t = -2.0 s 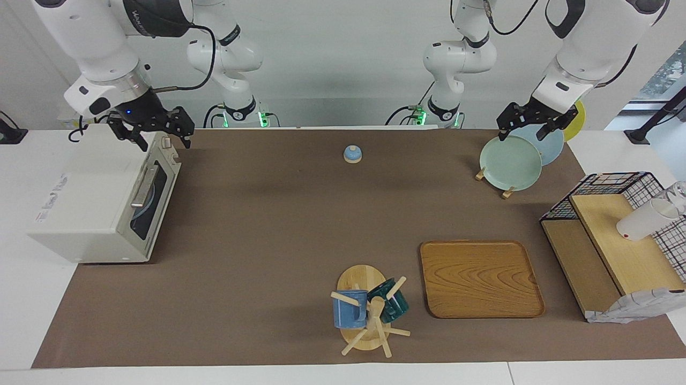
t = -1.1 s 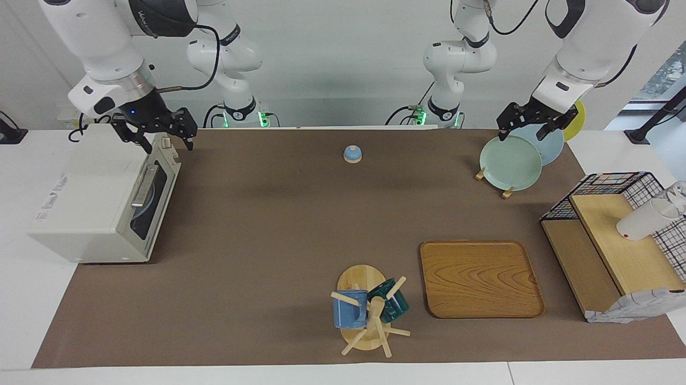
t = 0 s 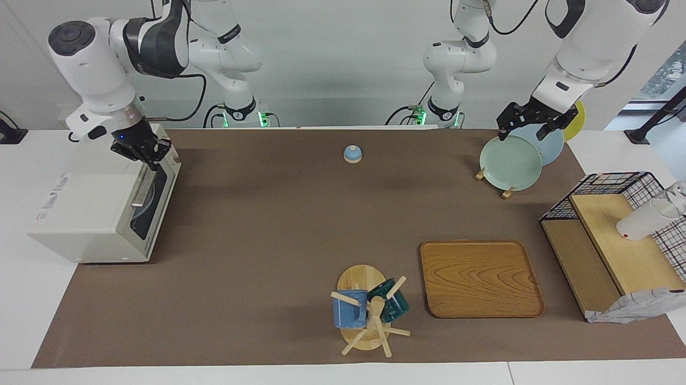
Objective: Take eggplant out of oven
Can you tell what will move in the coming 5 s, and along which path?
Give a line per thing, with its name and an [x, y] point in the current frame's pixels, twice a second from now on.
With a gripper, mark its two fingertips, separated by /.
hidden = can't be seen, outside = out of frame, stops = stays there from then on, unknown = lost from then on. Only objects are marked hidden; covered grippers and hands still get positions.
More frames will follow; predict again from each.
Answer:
oven door with glass window: [153, 204] [153, 204] [153, 204] [154, 204] [163, 205] [175, 209] [185, 215] stops
robot's right gripper: [155, 168]/[155, 168] [150, 177]/[150, 177] [150, 178]/[151, 178] [152, 179]/[153, 179] [175, 184]/[175, 184] [201, 199]/[201, 199] [217, 221]/[218, 221] [218, 224]/[218, 224] [199, 207]/[214, 209] [173, 199]/[190, 203] [173, 205]/[185, 208]

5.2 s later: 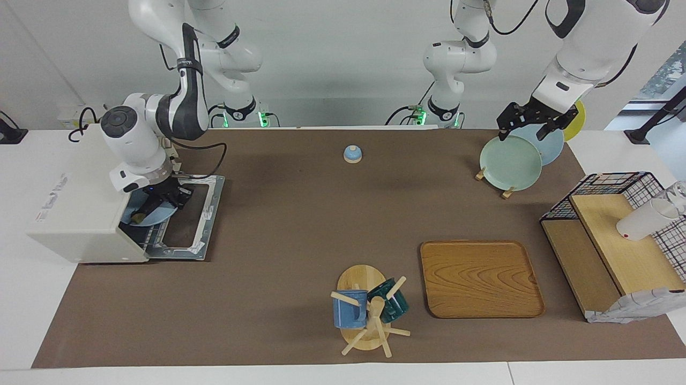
light blue plate: [148, 200] [176, 203] [225, 196] [303, 192] [345, 203] [350, 206] stops
dark purple eggplant: [150, 201] [182, 202] [233, 194] [310, 188] [348, 200] stops
robot's left gripper: [504, 137]/[539, 136] [504, 137]/[539, 136] [504, 137]/[539, 136] [504, 137]/[539, 136] [504, 137]/[540, 136] [505, 138]/[540, 136] [497, 142]/[532, 141] [422, 164]/[455, 165] [364, 198]/[393, 198] [340, 204]/[367, 205] [339, 204]/[364, 204]
robot's right gripper: [176, 207]/[181, 208] [189, 205]/[190, 205] [256, 190]/[257, 190] [338, 186]/[339, 186] [374, 205]/[375, 205] [381, 198]/[389, 198] [312, 196]/[312, 196] [247, 210]/[247, 210] [228, 215]/[228, 215] [219, 215]/[220, 215] [218, 216]/[218, 216]

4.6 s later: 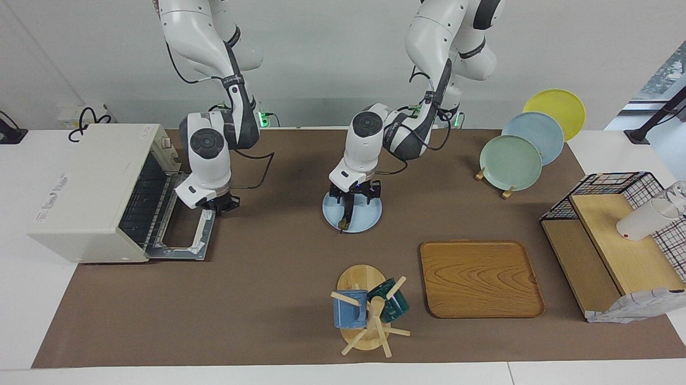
oven door with glass window: [185, 217] [185, 217] [181, 213] [159, 204] [153, 204] stops
dark purple eggplant: [346, 204] [346, 204] [350, 204] [394, 219] [465, 249] [477, 277] stops
robot's left gripper: [339, 204]/[366, 204] [340, 204]/[362, 205] [346, 205]/[356, 205] [386, 214]/[397, 213] [458, 242]/[468, 240] [470, 270]/[480, 268] [469, 270]/[481, 269] [471, 267]/[497, 264] [497, 232]/[529, 229] [509, 166]/[543, 164] [497, 147]/[530, 144]
robot's right gripper: [218, 215]/[218, 215] [218, 216]/[218, 216] [210, 210]/[211, 210] [166, 194]/[166, 194] [143, 188]/[144, 188] [158, 164]/[167, 164] [153, 159]/[191, 156] [153, 158]/[192, 155] [147, 156]/[187, 153] stops

